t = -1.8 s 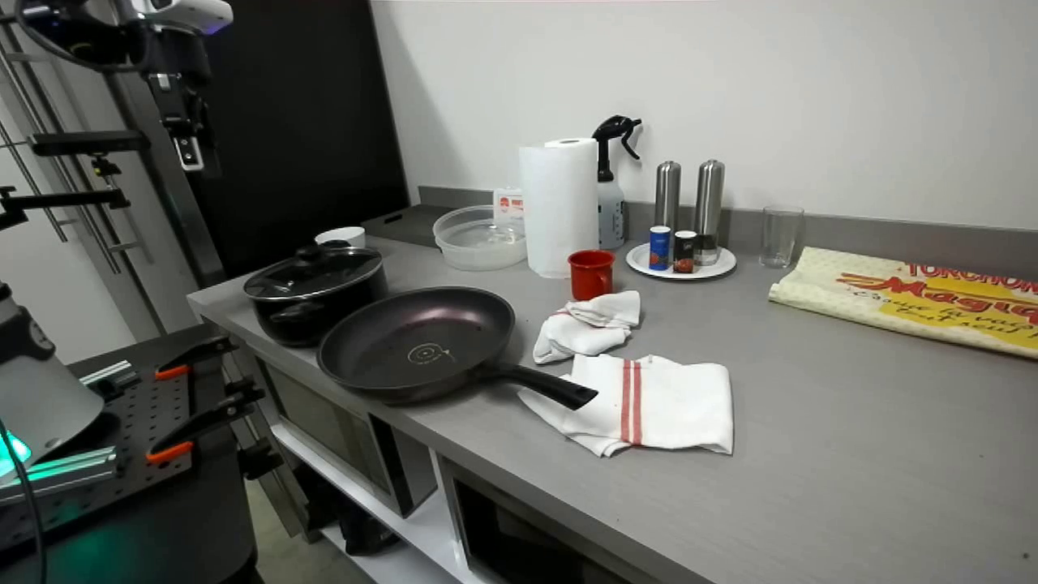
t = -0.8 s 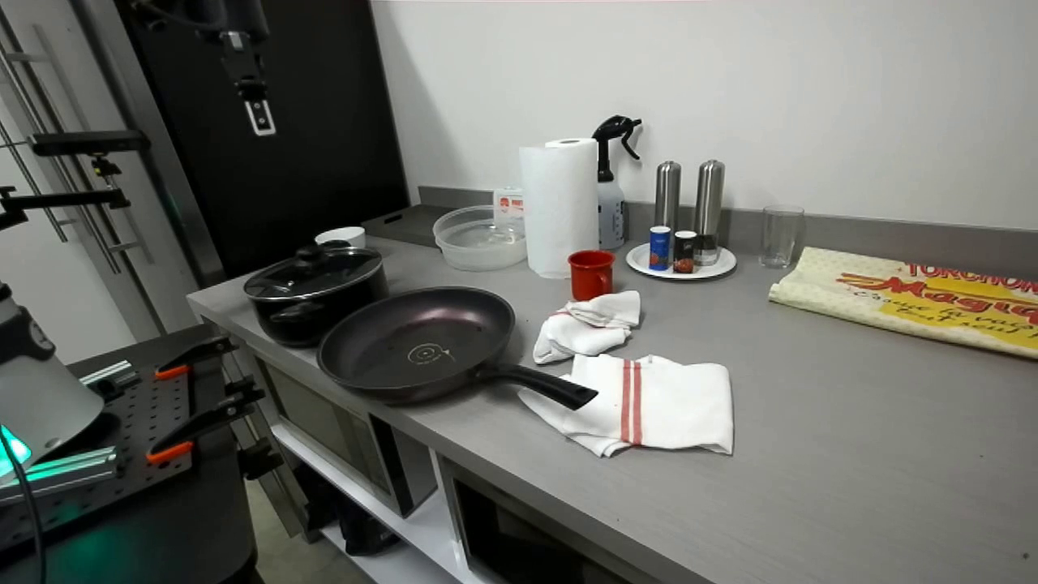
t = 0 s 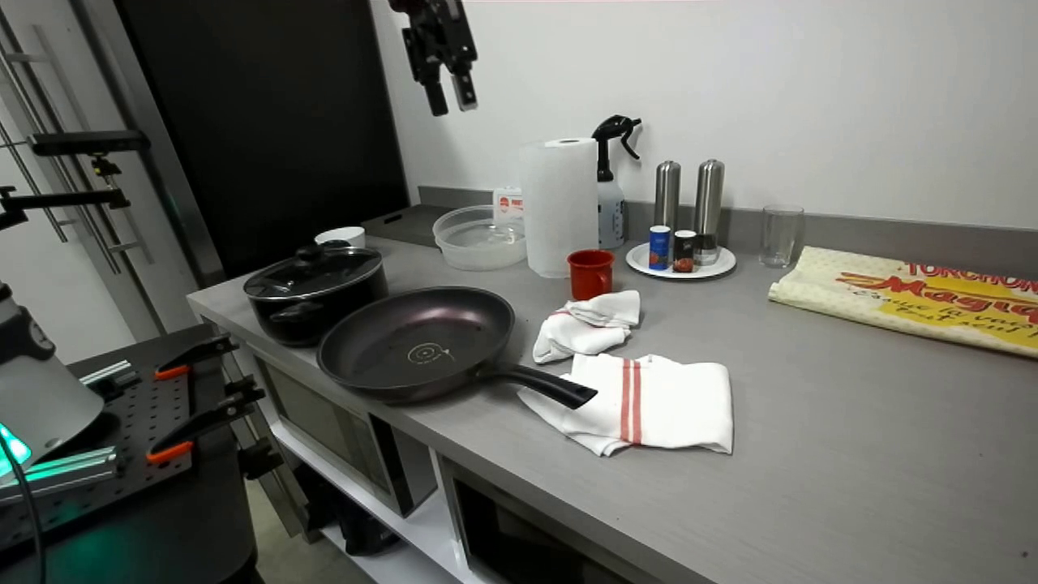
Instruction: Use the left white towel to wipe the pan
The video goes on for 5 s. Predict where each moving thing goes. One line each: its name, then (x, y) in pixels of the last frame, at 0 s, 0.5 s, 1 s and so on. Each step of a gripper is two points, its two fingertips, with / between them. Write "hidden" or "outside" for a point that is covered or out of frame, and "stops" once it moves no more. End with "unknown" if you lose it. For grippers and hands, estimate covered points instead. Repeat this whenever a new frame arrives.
crumpled white towel with red stripes: (587, 326) (587, 326) (587, 326) (587, 326) (587, 326) (587, 326) (587, 326) (587, 325) (586, 318) (565, 283) (508, 256)
gripper: (472, 111)/(445, 117) (569, 177)/(532, 169) (604, 232)/(563, 218) (602, 276)/(563, 259) (618, 306)/(579, 288) (611, 322)/(573, 304) (606, 326)/(570, 308) (601, 326)/(584, 317) (598, 321)/(591, 316) (585, 276)/(578, 273) (532, 225)/(524, 222)

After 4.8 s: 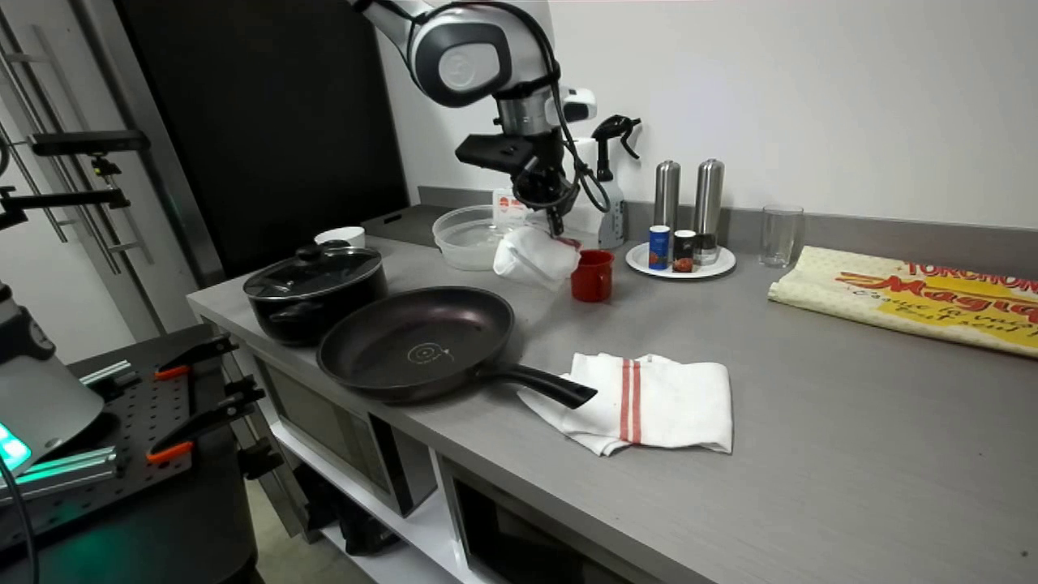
crumpled white towel with red stripes: (542, 251) (459, 263) (407, 281) (402, 309) (398, 337) (405, 355) (408, 353) (406, 345) (393, 341) (380, 336) (423, 336)
gripper: (559, 238)/(552, 236) (480, 230)/(473, 228) (406, 277)/(399, 275) (405, 300)/(397, 298) (405, 327)/(396, 325) (419, 361)/(410, 358) (423, 359)/(415, 357) (415, 346)/(406, 345) (395, 338)/(385, 339) (385, 335)/(376, 336) (431, 326)/(421, 327)

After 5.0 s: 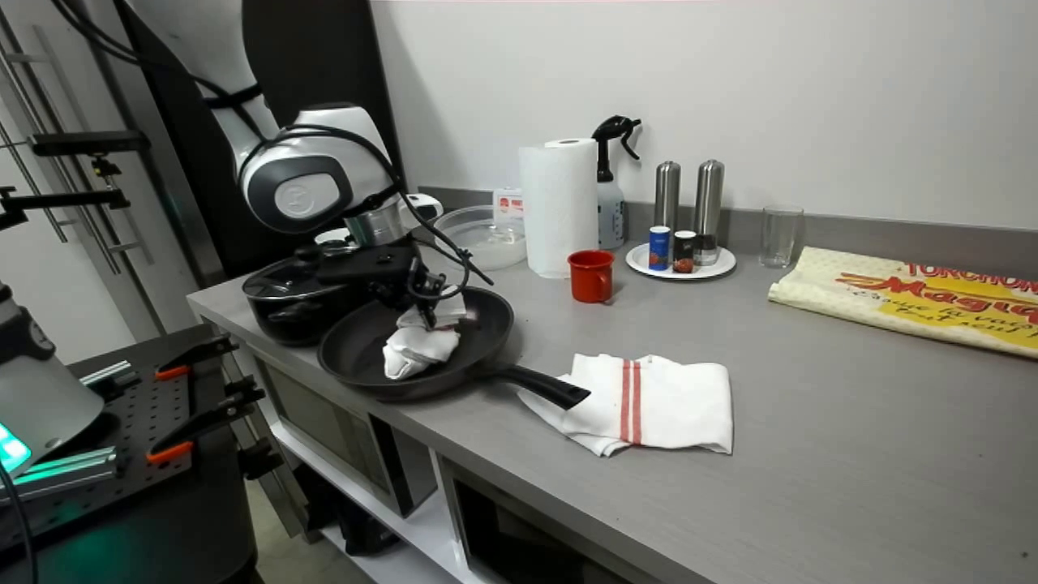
crumpled white towel with red stripes: (423, 336) (467, 331) (462, 334) (453, 337) (435, 325) (415, 320) (414, 330) (415, 339) (434, 341) (427, 341) (394, 338)
gripper: (431, 326)/(421, 327) (485, 324)/(475, 324) (480, 340)/(471, 339) (464, 340)/(455, 340) (443, 322)/(435, 322) (421, 317)/(412, 318) (399, 324)/(390, 324) (431, 332)/(422, 332) (466, 335)/(456, 334) (440, 335)/(431, 334) (402, 332)/(393, 332)

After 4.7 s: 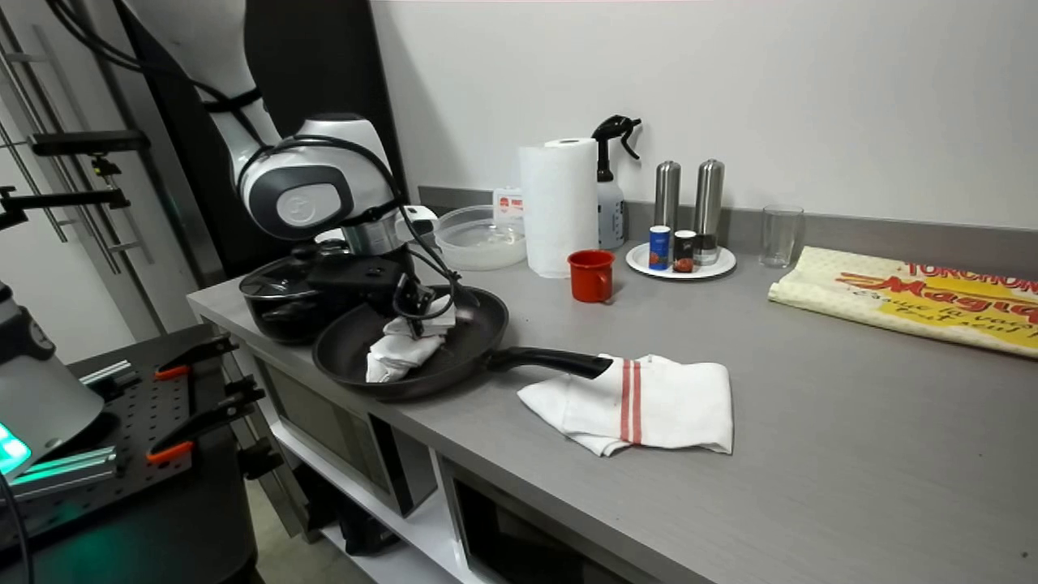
crumpled white towel with red stripes: (410, 341) (380, 336) (397, 337) (417, 337) (436, 336) (452, 333) (468, 325) (478, 310) (490, 279) (516, 258) (550, 261)
gripper: (420, 335)/(411, 335) (387, 330)/(378, 330) (389, 330)/(379, 330) (423, 333)/(413, 333) (443, 330)/(434, 331) (465, 324)/(456, 324) (476, 317)/(468, 318) (488, 297)/(479, 298) (489, 266)/(480, 268) (524, 224)/(515, 226) (563, 219)/(554, 220)

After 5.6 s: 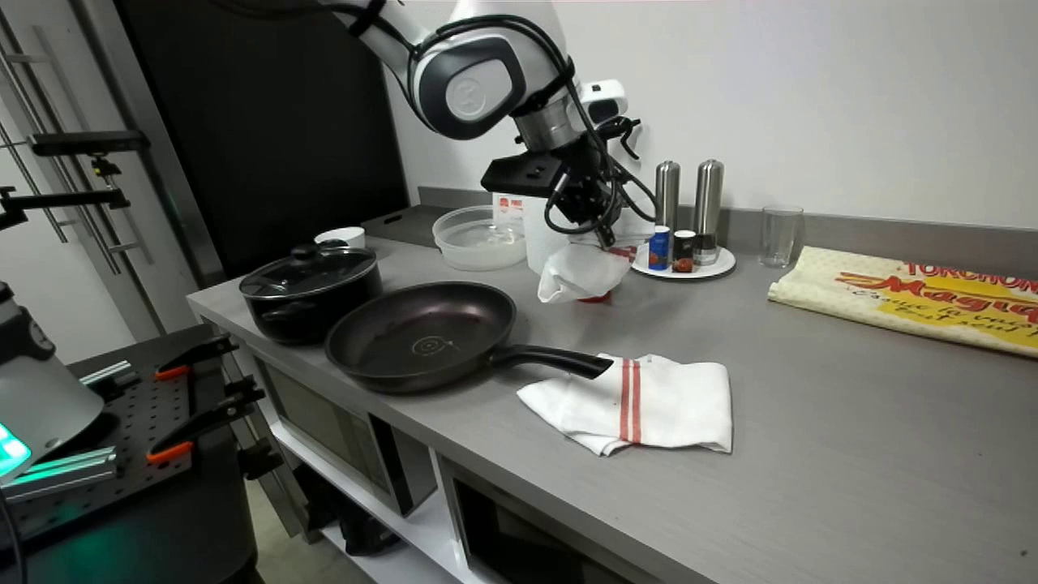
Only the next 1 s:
crumpled white towel with red stripes: (592, 264) (599, 305) (601, 318)
gripper: (610, 247)/(601, 245) (618, 296)/(609, 293) (617, 318)/(595, 309)

